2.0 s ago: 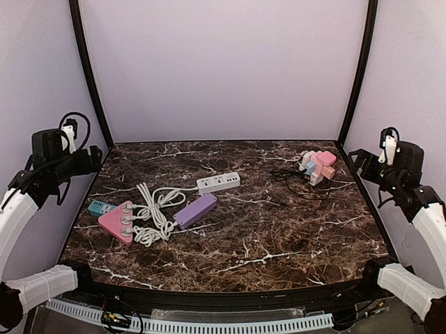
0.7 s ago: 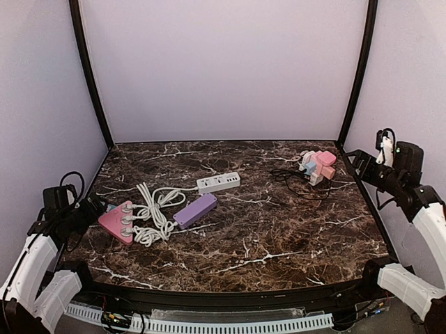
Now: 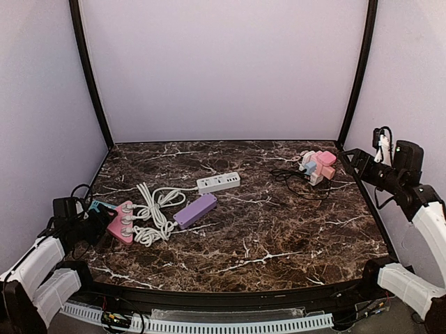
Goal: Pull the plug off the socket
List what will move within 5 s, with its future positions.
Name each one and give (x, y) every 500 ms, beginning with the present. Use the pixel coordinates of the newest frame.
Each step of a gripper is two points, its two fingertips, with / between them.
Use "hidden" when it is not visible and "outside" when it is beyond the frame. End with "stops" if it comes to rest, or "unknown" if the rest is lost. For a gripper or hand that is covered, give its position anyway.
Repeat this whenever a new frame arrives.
pink triangular socket: (118, 221) (121, 219) (130, 216) (148, 216) (172, 220) (203, 226) (198, 230) stops
white power strip: (218, 183) (218, 183) (226, 180) (237, 175) (246, 172) (256, 172) (256, 172) (256, 172) (256, 172) hidden hidden
purple power strip: (195, 211) (196, 211) (202, 212) (219, 211) (244, 220) (276, 234) (279, 237) stops
teal power strip: (108, 211) (109, 211) (118, 214) (137, 220) (156, 226) (171, 230) stops
white plug: (127, 207) (130, 206) (140, 203) (161, 204) (187, 208) (217, 216) (210, 219) stops
white plug: (127, 219) (128, 218) (137, 214) (157, 215) (182, 220) (211, 228) stops
white plug: (127, 232) (128, 230) (134, 226) (154, 227) (177, 232) (205, 240) stops
robot's left gripper: (105, 230)/(116, 212) (110, 224)/(116, 214) (118, 217)/(122, 210) (135, 216)/(138, 212) (158, 217)/(161, 215) (191, 222)/(195, 221) (176, 224)/(192, 222) (175, 223)/(188, 224) (177, 230)/(188, 231) (180, 229)/(189, 229) (183, 226)/(188, 225)
robot's right gripper: (340, 155)/(357, 163) (340, 153)/(357, 162) (338, 154)/(355, 162) (334, 157)/(350, 164) (323, 165)/(338, 171) (304, 179)/(318, 180) (280, 194)/(294, 189) (249, 208)/(262, 200) (231, 215)/(243, 205) (213, 218)/(224, 208) (209, 221)/(216, 213)

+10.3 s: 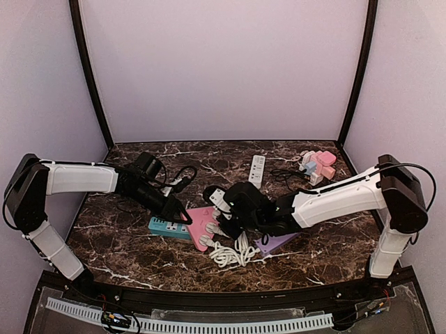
white power strip: (256, 172) (256, 172) (256, 172) (256, 172) (255, 173) (255, 173) (256, 172) hidden (266, 154) hidden (266, 154)
white plug: (217, 215) (217, 215) (217, 215) (216, 215) (214, 214) (215, 207) (223, 185) (225, 166) (221, 161) (228, 170) (232, 175)
robot's right gripper: (218, 219)/(221, 216) (218, 219)/(221, 216) (219, 218)/(222, 215) (218, 218)/(221, 216) (217, 219)/(220, 216) (212, 217)/(216, 213) (224, 191)/(228, 188) (228, 157)/(233, 156) (221, 162)/(225, 161) (210, 164)/(223, 159) (224, 163)/(235, 157)

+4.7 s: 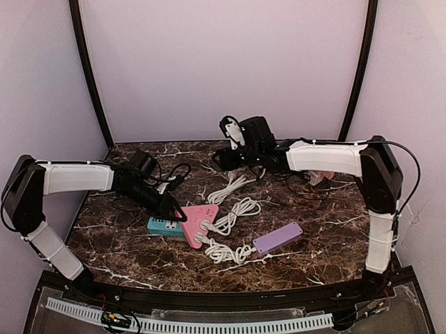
robot's right gripper: (213, 159)/(227, 154) (227, 192)/(236, 184) (208, 221)/(217, 211) (199, 230)/(208, 220) (203, 232)/(210, 224) (204, 229)/(208, 224) stops

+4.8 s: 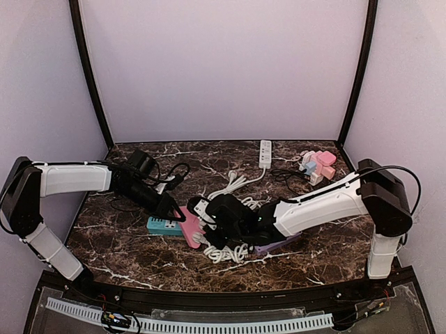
pink triangular socket: (195, 223) (195, 223) (195, 223) (195, 223) (195, 223) (195, 223) (195, 223) (193, 222) (191, 220) (188, 219) (187, 216)
teal power strip: (171, 227) (171, 227) (171, 227) (171, 227) (171, 227) (171, 227) (171, 227) (170, 225) (169, 224) (167, 222) (176, 216)
white plug: (204, 225) (204, 225) (204, 225) (204, 225) (204, 225) (204, 225) (204, 225) (204, 220) (204, 214) (204, 209) (222, 169)
white plug: (199, 237) (199, 237) (199, 237) (199, 237) (199, 237) (199, 237) (199, 237) (197, 236) (195, 234) (193, 233) (191, 230)
robot's left gripper: (178, 218)/(183, 219) (178, 218)/(183, 219) (179, 218)/(183, 218) (179, 218)/(183, 218) (178, 219)/(182, 219) (178, 218)/(182, 219) (178, 218)/(183, 218) (178, 218)/(183, 218) (174, 216)/(178, 215) (174, 215)/(178, 215) (170, 212)/(175, 212)
robot's right gripper: (205, 229)/(208, 225) (205, 229)/(208, 225) (206, 228)/(209, 225) (205, 229)/(208, 226) (204, 230)/(207, 226) (204, 229)/(208, 225) (206, 227)/(210, 224) (206, 228)/(209, 225) (199, 227)/(202, 224) (203, 219)/(206, 215) (228, 170)/(232, 168)

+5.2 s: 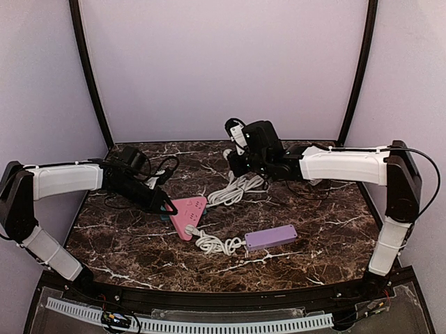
white plug: (228, 154) (216, 171) (211, 178) (205, 186) stops
robot's right gripper: (228, 158)/(233, 156) (218, 174)/(222, 172) (216, 177)/(231, 171) (218, 173)/(234, 164) (198, 226)/(209, 207) (187, 241)/(196, 225) (188, 241)/(195, 228) (189, 236)/(193, 228) (192, 234)/(194, 230) (193, 232)/(195, 229) (195, 230)/(196, 227)

